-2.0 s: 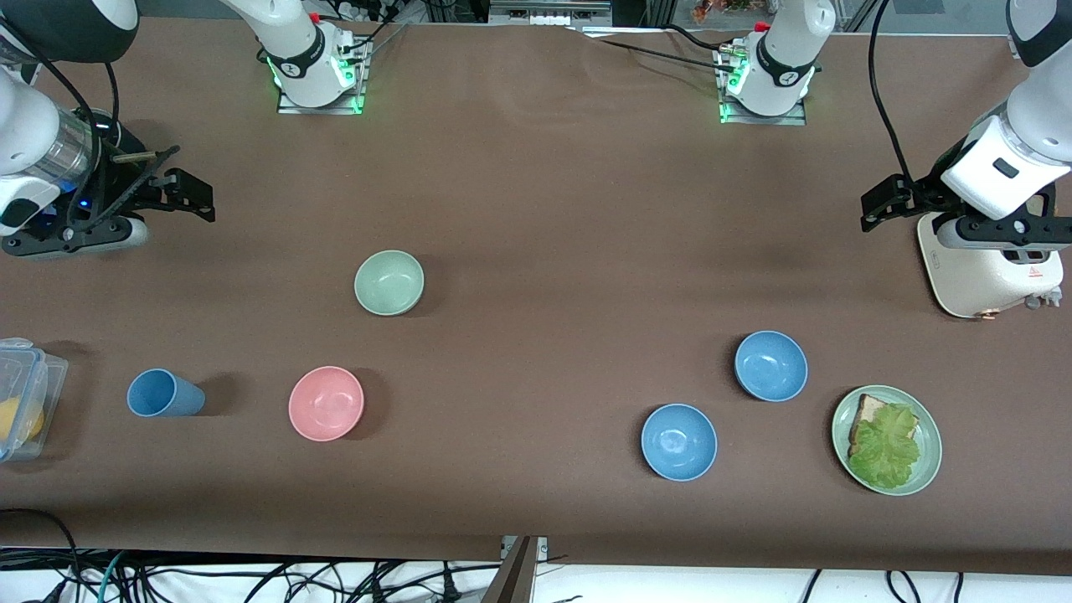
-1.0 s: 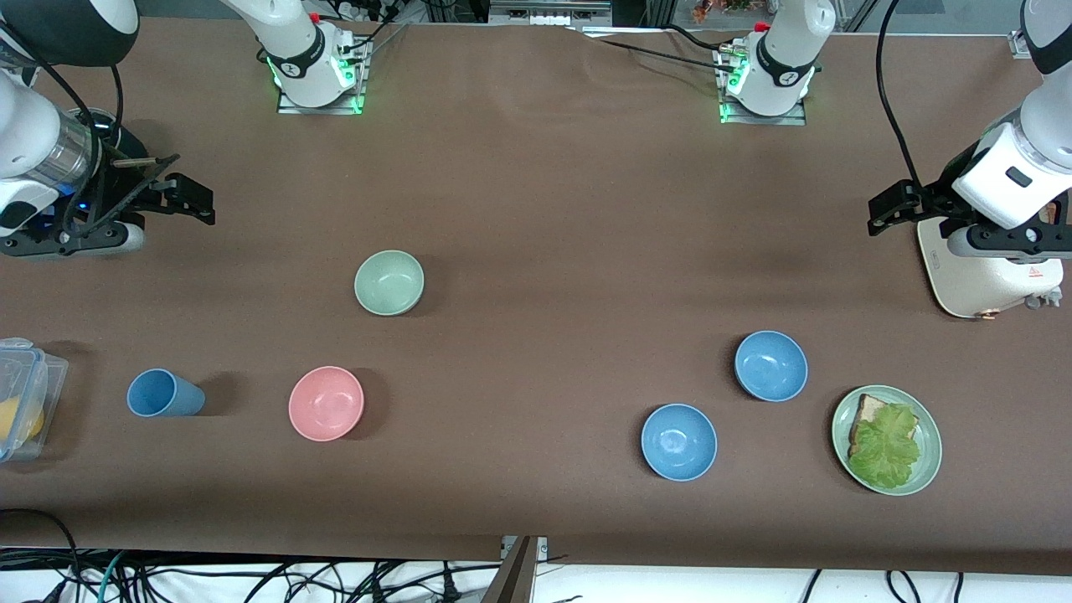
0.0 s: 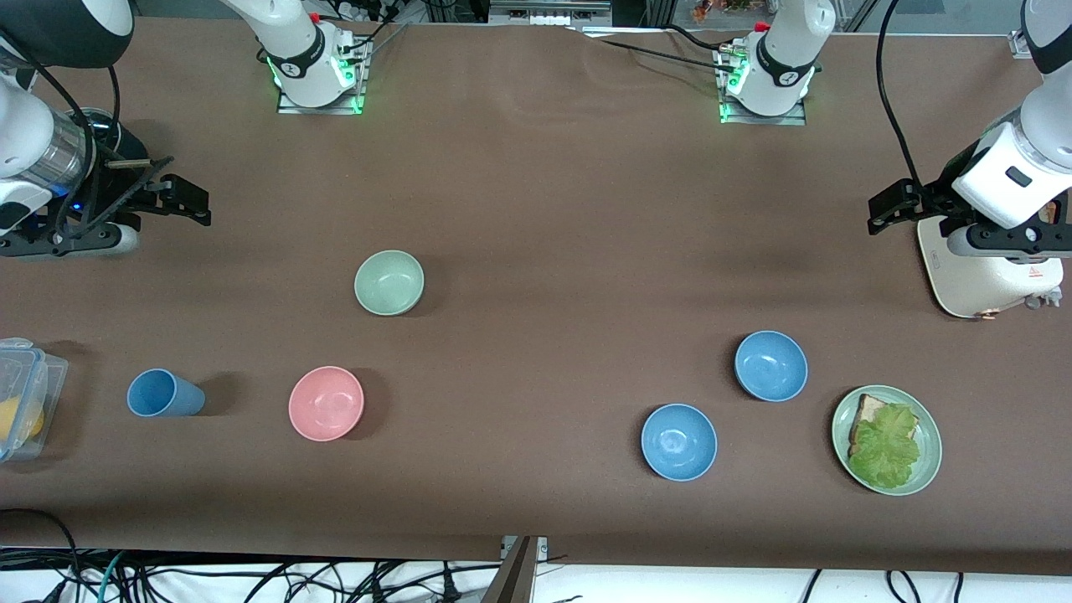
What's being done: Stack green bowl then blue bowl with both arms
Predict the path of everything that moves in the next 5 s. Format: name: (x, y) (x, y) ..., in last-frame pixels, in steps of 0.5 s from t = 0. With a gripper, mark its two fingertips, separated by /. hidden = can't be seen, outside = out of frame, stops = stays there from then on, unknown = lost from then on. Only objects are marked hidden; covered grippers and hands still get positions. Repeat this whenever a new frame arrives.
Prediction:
robot's right gripper: (142, 225)/(206, 220) (141, 226)/(205, 220) (141, 226)/(204, 221) (141, 226)/(204, 221) (142, 228)/(205, 223) (172, 244)/(231, 236) (271, 277)/(322, 269) (325, 275)/(369, 269) (333, 277)/(373, 274) (350, 278)/(373, 277) (364, 281)/(366, 281)

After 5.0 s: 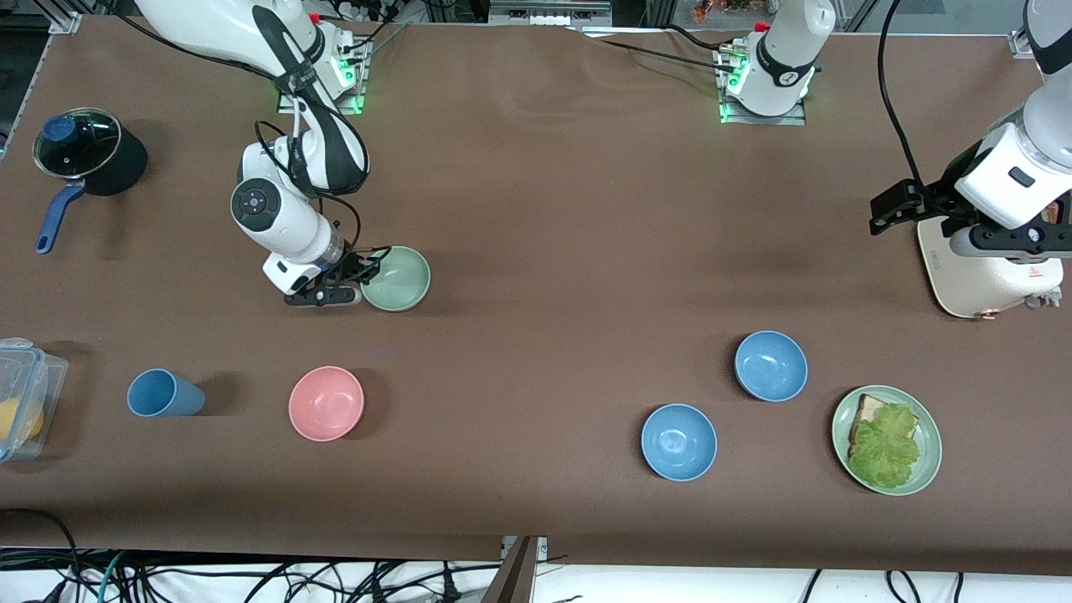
green bowl: (395, 278) (442, 294) (490, 303) (538, 311) (569, 317) stops
blue bowl: (771, 365) (771, 365) (771, 365) (771, 365) (771, 365) (771, 365) (770, 366) (768, 366) (767, 367) (766, 365) (664, 333)
robot's left gripper: (874, 228)/(940, 229) (874, 228)/(940, 229) (874, 228)/(940, 229) (877, 229)/(944, 229) (867, 228)/(931, 228) (817, 320)/(871, 320) (781, 353)/(826, 350) (770, 357)/(810, 353) (785, 358)/(793, 357) (793, 361)/(795, 361) (707, 335)/(709, 335)
robot's right gripper: (363, 280)/(366, 280) (415, 298)/(417, 298) (527, 298)/(529, 299) (534, 313)/(540, 313) (473, 327)/(512, 334) (326, 307)/(382, 313) (196, 235)/(253, 235) (165, 212)/(226, 213) (147, 215)/(211, 214) (127, 216)/(194, 214) (131, 214)/(198, 212)

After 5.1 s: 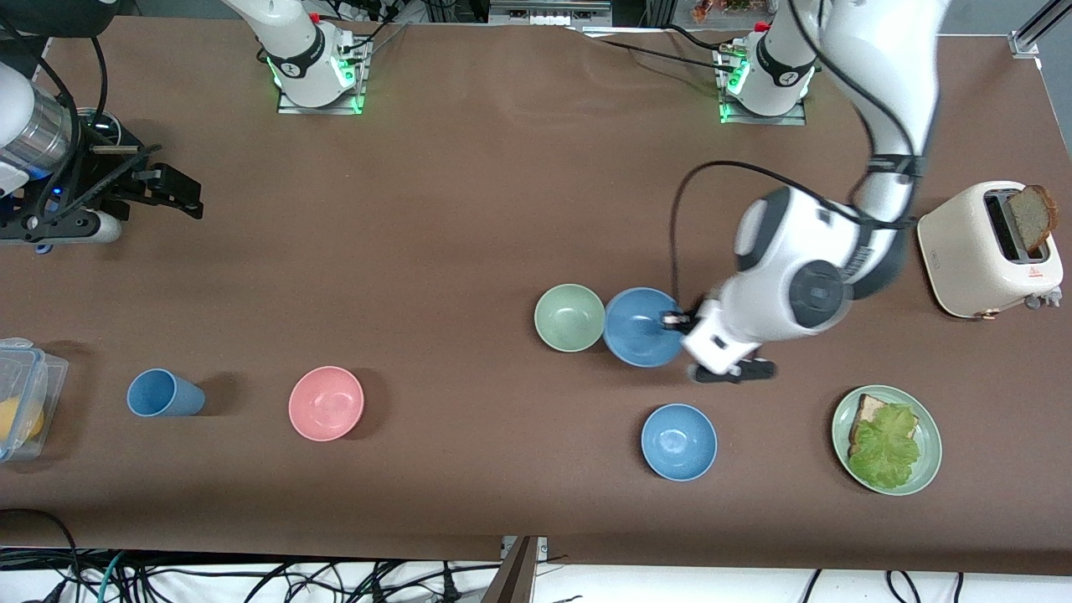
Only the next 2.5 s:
blue bowl: (643, 327) (571, 298) (564, 309) stops
robot's left gripper: (677, 324)/(679, 324) (601, 297)/(604, 297) (592, 305)/(599, 306) (596, 314)/(637, 314) (703, 296)/(760, 291) (837, 241)/(899, 246)

